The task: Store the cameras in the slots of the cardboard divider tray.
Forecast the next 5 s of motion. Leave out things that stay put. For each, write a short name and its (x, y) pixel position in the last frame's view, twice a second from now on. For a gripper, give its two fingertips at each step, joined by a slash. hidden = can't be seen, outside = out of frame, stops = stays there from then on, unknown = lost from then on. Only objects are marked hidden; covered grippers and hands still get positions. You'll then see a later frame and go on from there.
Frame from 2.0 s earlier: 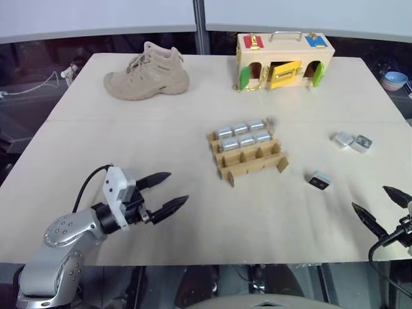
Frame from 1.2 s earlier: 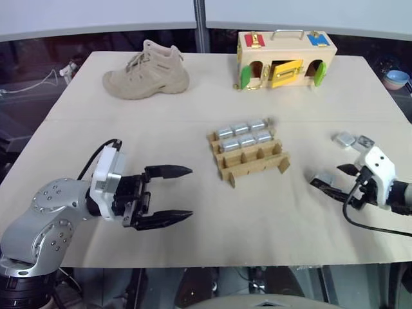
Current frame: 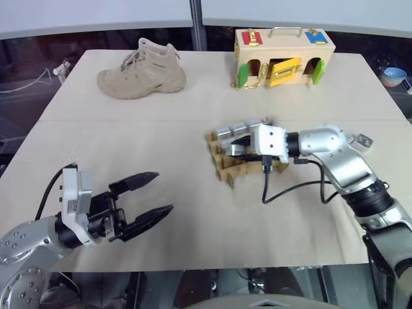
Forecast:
small silver camera: (237, 150) (234, 161) stops
small silver camera: (361, 144) (361, 144) (361, 144) hidden (361, 144) (361, 144) (361, 143) (360, 142) (360, 141) (332, 123) (295, 132)
left gripper: (159, 173)/(173, 206) (158, 179)/(176, 212) (158, 179)/(176, 212) (180, 158)/(197, 194) (203, 141)/(220, 176) (203, 145)/(221, 179) (203, 147)/(221, 180) (202, 146)/(220, 181) (202, 144)/(218, 180) (205, 136)/(221, 151) (222, 138)/(232, 149)
right gripper: (231, 156)/(231, 143) (230, 167)/(229, 154) (233, 178)/(228, 151) (288, 125)/(304, 99) (356, 145)/(352, 131) (355, 145)/(355, 133) (354, 145)/(358, 135) (344, 144)/(367, 137) (352, 145)/(365, 136) (324, 131)/(342, 117) (291, 148)/(305, 122)

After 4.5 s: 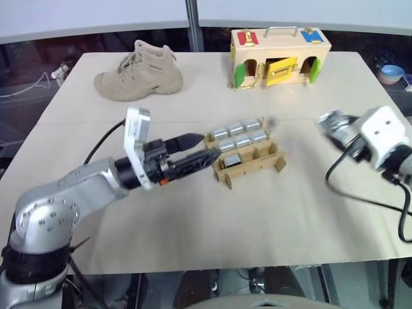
small silver camera: (332, 123) (295, 132) (258, 141) (244, 140) (248, 146) (252, 152) (250, 153) (246, 153) stops
left gripper: (205, 136)/(221, 151) (222, 138)/(232, 149) (239, 139)/(243, 146) (246, 135)/(248, 141) (249, 140)/(252, 148) (252, 145)/(256, 154) (249, 145)/(253, 155) (245, 146)/(249, 156) (243, 147)/(247, 156) (250, 140)/(256, 162) (232, 139)/(243, 162)
right gripper: (324, 131)/(342, 117) (291, 148)/(305, 122) (257, 166)/(268, 127) (261, 167)/(278, 130) (282, 170)/(303, 136) (303, 174)/(328, 142) (297, 171)/(323, 140) (296, 169)/(322, 138) (295, 169)/(321, 138) (295, 171)/(321, 140) (308, 157)/(330, 136)

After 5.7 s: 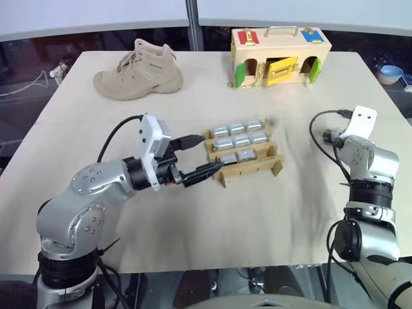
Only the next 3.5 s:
small silver camera: (337, 136) (341, 128) (300, 139) (272, 148) (272, 145) (272, 141) (270, 148) (269, 152)
left gripper: (205, 138)/(224, 164) (209, 138)/(226, 166) (241, 140)/(249, 155) (262, 141)/(266, 146) (267, 138)/(271, 145) (272, 135)/(276, 143) (269, 141)/(272, 151) (263, 117)/(270, 137)
right gripper: (325, 137)/(342, 132) (331, 134)/(349, 125) (293, 150)/(306, 131) (277, 163)/(289, 137) (295, 164)/(315, 135) (314, 164)/(340, 133) (319, 169)/(345, 138) (316, 171)/(343, 142)

